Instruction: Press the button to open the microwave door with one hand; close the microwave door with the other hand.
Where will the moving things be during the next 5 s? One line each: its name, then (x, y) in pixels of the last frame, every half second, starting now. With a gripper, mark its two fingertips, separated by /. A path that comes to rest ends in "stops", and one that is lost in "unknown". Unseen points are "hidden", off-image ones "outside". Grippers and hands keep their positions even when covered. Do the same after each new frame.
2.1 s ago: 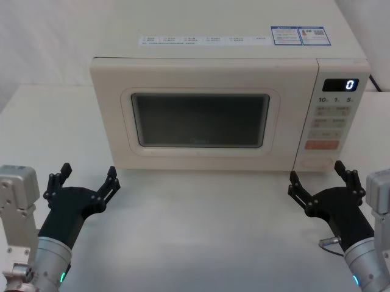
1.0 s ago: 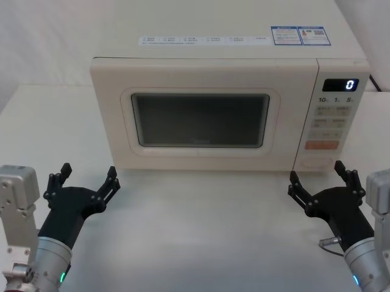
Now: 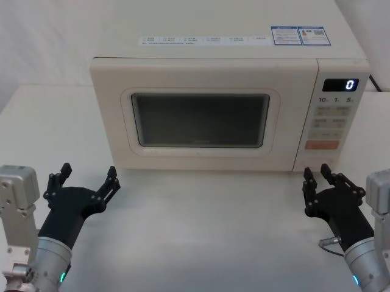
right gripper: (307, 169)/(324, 165) (313, 170)/(321, 168) (318, 172)/(323, 172) (316, 173)/(321, 172) (310, 170)/(315, 169) (312, 167)/(317, 167) (315, 165)/(320, 165) (316, 163)/(321, 162) (316, 161)/(321, 160) stops

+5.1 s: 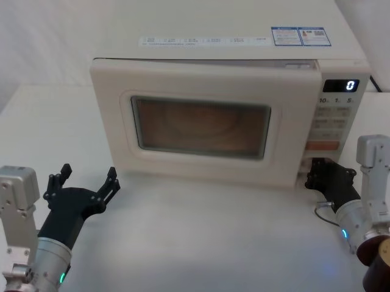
cream microwave door with window: (205, 122) (173, 145) (140, 168) (121, 181) stops
right gripper: (314, 159)/(319, 159) (317, 161)/(322, 161) (320, 163)/(325, 163) (325, 167)/(330, 166) (332, 168)/(341, 166) (336, 168)/(355, 163) (334, 171)/(363, 164) (332, 174)/(372, 165) stops

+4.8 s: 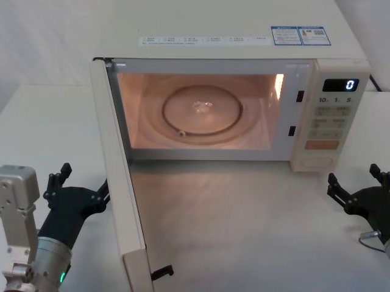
cream microwave door with window: (122, 181) (122, 181) (122, 181) (122, 181) (122, 181) (122, 181) (122, 181) (141, 179) (161, 176) (180, 169) (198, 147)
left gripper: (67, 165)/(112, 168) (67, 165)/(112, 168) (72, 164)/(107, 167) (78, 166)/(100, 168) (86, 168)/(91, 169) (86, 167)/(91, 168) (72, 155)/(78, 156) (97, 147)/(103, 149) (122, 139)/(127, 142) (147, 130)/(153, 133) (174, 115)/(179, 118)

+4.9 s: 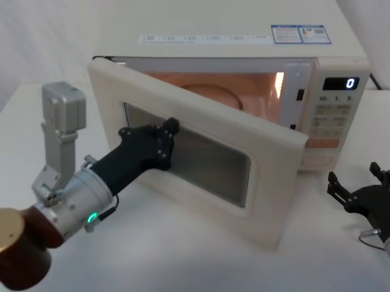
cream microwave door with window: (196, 150) (203, 135) (206, 126) (206, 121) (205, 119) (204, 117) (203, 115) stops
left gripper: (172, 119)/(177, 122) (181, 101)/(186, 103) (189, 91)/(195, 92) (197, 87)/(203, 88) (201, 85)/(207, 86) (201, 83)/(207, 85) (200, 82)/(205, 84) (196, 79)/(202, 81) (189, 78)/(195, 79) (162, 93)/(168, 95) (119, 114)/(142, 118)

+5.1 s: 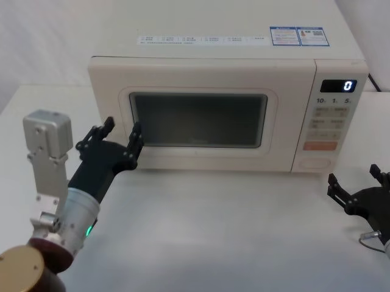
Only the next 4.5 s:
left gripper: (110, 119)/(138, 123) (89, 143)/(131, 147) (89, 159)/(132, 162) stops

